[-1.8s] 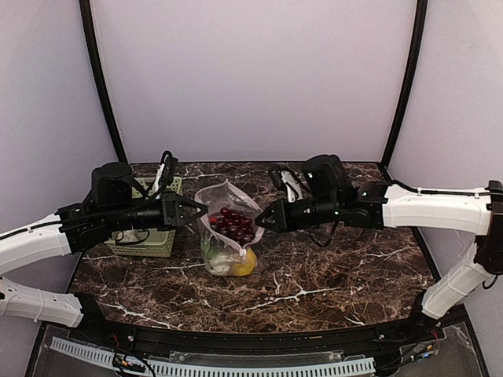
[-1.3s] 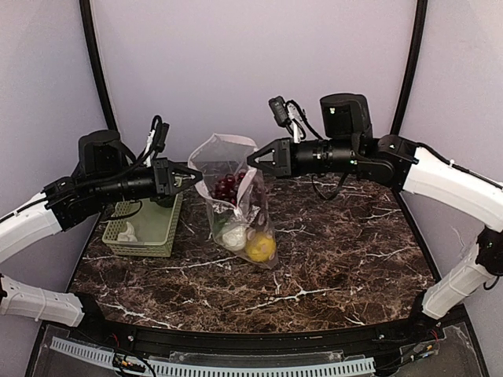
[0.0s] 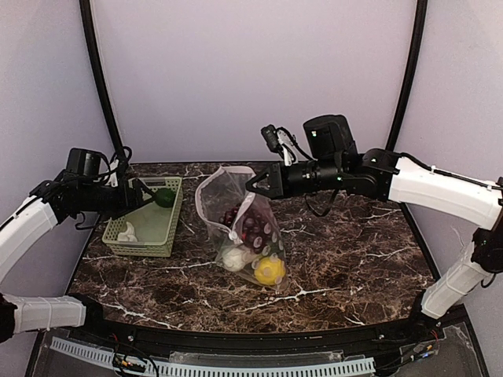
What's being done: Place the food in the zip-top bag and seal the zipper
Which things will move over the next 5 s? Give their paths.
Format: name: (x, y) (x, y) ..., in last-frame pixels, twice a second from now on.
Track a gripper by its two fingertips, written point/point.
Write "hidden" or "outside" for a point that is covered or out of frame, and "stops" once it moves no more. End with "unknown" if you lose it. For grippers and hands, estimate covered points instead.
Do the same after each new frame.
white garlic-like cluster: (127, 233) (127, 233) (127, 233) (127, 233) (125, 220) (139, 199) (184, 179) (211, 188) (220, 208) (218, 228) (217, 238)
left gripper: (154, 192)/(153, 200) (132, 214)/(129, 220) (131, 221)/(122, 225) (134, 227)/(120, 232) (129, 211)/(120, 215) (140, 185)/(135, 191) (182, 158)/(178, 167) (210, 167)/(206, 176) (222, 189)/(219, 194) (227, 207)/(223, 214) (222, 205)/(218, 212)

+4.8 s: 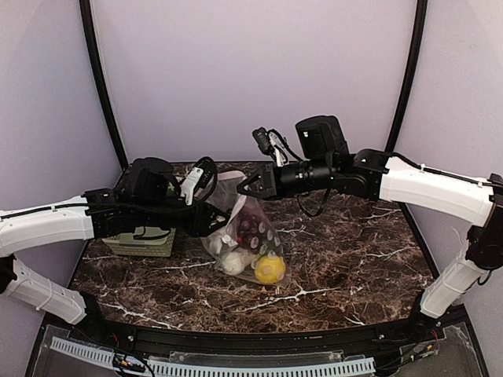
white garlic-like cluster: (217, 240) (218, 237) (219, 234) stops
dark green avocado: hidden hidden (164, 197) (164, 197) (164, 197) (164, 197) (164, 197) (154, 181) (169, 181) (199, 191) (211, 197)
left gripper: (229, 217)/(225, 225) (214, 192)/(211, 197) (189, 166)/(187, 172) (163, 174)/(158, 184) (164, 185)/(153, 200) (171, 189)/(158, 203) (172, 192)/(160, 205) (162, 175)/(152, 188) (176, 177)/(170, 189) (206, 191)/(203, 199) (220, 195)/(217, 205)

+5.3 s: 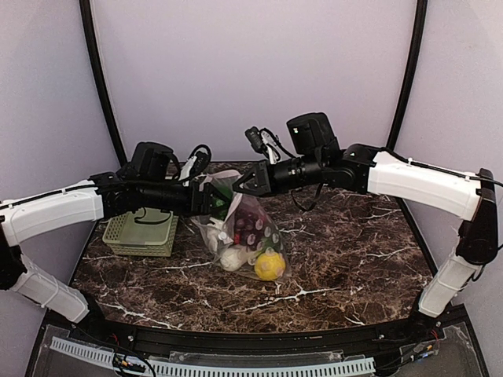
clear zip-top bag: (239, 226) (239, 226) (239, 226) (239, 226) (240, 225) (232, 209) (225, 207) stops
white garlic-like cluster: (216, 234) (217, 234) (217, 234) (218, 234) (218, 233) (220, 219) stops
dark green avocado: (219, 200) (220, 203) (218, 205) (218, 204) (219, 204) (217, 184) (214, 185) stops
yellow lemon: (270, 265) (271, 265) (271, 265) (271, 265) (271, 265) (254, 253) (243, 253) stops
round white bulb with stem: (233, 258) (233, 258) (233, 258) (234, 258) (234, 258) (226, 244) (216, 241) stops
dark red grapes: (249, 225) (250, 225) (250, 225) (250, 225) (251, 225) (245, 212) (241, 214) (240, 216) hidden hidden hidden
left gripper: (229, 197)/(226, 208) (219, 189)/(218, 195) (189, 205)/(189, 208) (193, 207)/(193, 210) (197, 209)/(197, 212) (205, 186)/(204, 188) (198, 179)/(198, 182) (195, 177)/(194, 179) stops
right gripper: (233, 185)/(233, 188) (233, 185)/(233, 188) (233, 185)/(233, 188) (234, 185)/(234, 188) (235, 185)/(235, 188) (233, 162)/(233, 165) (240, 161)/(241, 165) (246, 206)/(246, 210) (223, 227)/(224, 232) (220, 226)/(221, 230) (223, 220)/(224, 224)

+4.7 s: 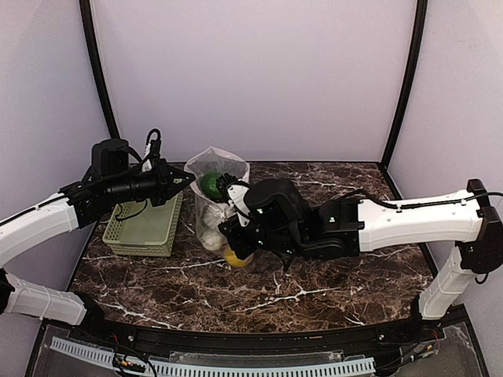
clear zip-top bag: (222, 207) (222, 208) (224, 233) (224, 247) (224, 251) (225, 253) (222, 245) (219, 234) (216, 223) (215, 227) (214, 231)
white garlic-like cluster: (219, 217) (220, 219) (229, 235) (230, 248) (231, 254) (233, 259) (230, 251) (224, 239) (221, 228) (221, 233) (220, 238)
dark green avocado: (214, 185) (212, 188) (214, 208) (212, 221) (211, 224) (214, 226) (210, 220) (205, 211) (198, 203) (192, 213) (189, 219)
yellow lemon: (238, 254) (240, 256) (241, 290) (244, 309) (246, 312) (247, 314) (245, 304) (242, 291) (241, 274) (243, 273) (245, 276)
round white bulb with stem: (212, 240) (215, 242) (221, 263) (225, 280) (226, 287) (229, 292) (229, 283) (229, 270) (235, 255) (239, 258) (239, 263)
left gripper: (195, 177)/(194, 179) (192, 177)/(191, 179) (177, 152)/(178, 159) (190, 139)/(194, 149) (205, 160)/(205, 166) (212, 175)/(211, 179) (204, 173)/(203, 176) (191, 166)/(190, 170) (177, 165)/(176, 168) (154, 176)/(153, 179) (169, 169)/(168, 177)
right gripper: (219, 225)/(221, 229) (224, 217)/(225, 221) (227, 215)/(227, 219) (227, 226)/(228, 229) (228, 236)/(229, 239) (229, 241)/(230, 244) (234, 236)/(235, 239) (241, 228)/(241, 231) (252, 214)/(253, 217) (254, 220)/(255, 223) (251, 226)/(252, 230)

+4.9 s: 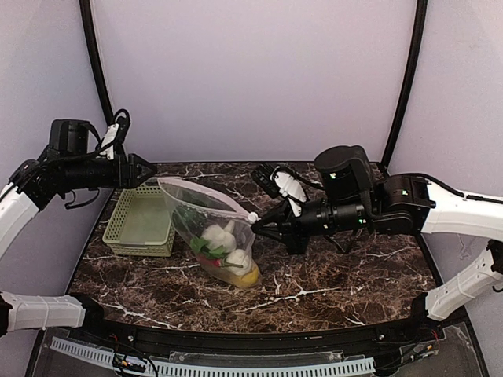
clear zip-top bag: (214, 230) (216, 234) (218, 238) (218, 239) (218, 241) (218, 242) (217, 239) (217, 237) (217, 235) (217, 232) (219, 230)
white garlic-like cluster: (219, 237) (220, 239) (221, 240) (222, 241) (222, 242) (223, 243) (223, 239) (224, 237) (224, 235) (226, 233) (230, 231)
yellow lemon: (244, 274) (246, 279) (247, 284) (247, 285) (248, 284) (250, 283) (251, 279) (253, 276) (253, 273) (255, 270) (257, 267)
round white bulb with stem: (239, 262) (238, 265) (237, 268) (237, 269) (240, 269) (242, 268) (245, 264) (246, 260) (248, 256) (251, 252) (255, 248)
left gripper: (156, 167)/(156, 173) (204, 175)/(202, 189) (243, 183)/(239, 200) (252, 201)/(248, 215) (253, 209)/(251, 218) (254, 214)/(253, 219) (255, 208)/(254, 213) (248, 203)/(247, 208) (242, 199)/(240, 203) (238, 195)/(237, 200) (240, 192)/(238, 196)
right gripper: (251, 226)/(252, 229) (249, 227)/(249, 230) (247, 228)/(248, 231) (246, 228)/(247, 231) (247, 227)/(248, 231) (249, 226)/(250, 229) (251, 219)/(251, 223) (251, 214)/(251, 217) (252, 209)/(253, 212) (257, 205)/(258, 208) (261, 200)/(262, 203)

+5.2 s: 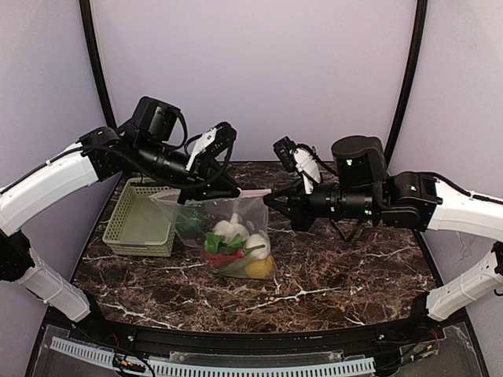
white garlic-like cluster: (231, 230) (222, 233) (221, 235) (223, 235) (224, 235) (225, 235) stops
yellow lemon: (259, 265) (253, 270) stops
round white bulb with stem: (257, 247) (248, 251) (246, 253) (247, 253) (248, 254) (249, 254) (249, 255) (250, 255) (251, 253) stops
left gripper: (240, 190)/(239, 195) (222, 192)/(221, 197) (219, 194)/(217, 199) (223, 193)/(219, 201) (227, 190)/(222, 202) (229, 185)/(225, 197) (230, 192)/(227, 200) (232, 194)/(229, 200) (235, 192)/(233, 197) stops
right gripper: (263, 198)/(264, 201) (284, 195)/(280, 203) (276, 193)/(267, 209) (253, 194)/(249, 204) (232, 195)/(233, 199) (232, 195)/(233, 199) (232, 196)/(233, 200) (235, 195)/(236, 199) (241, 193)/(242, 197) (246, 192)/(246, 196) (249, 192)/(249, 196)

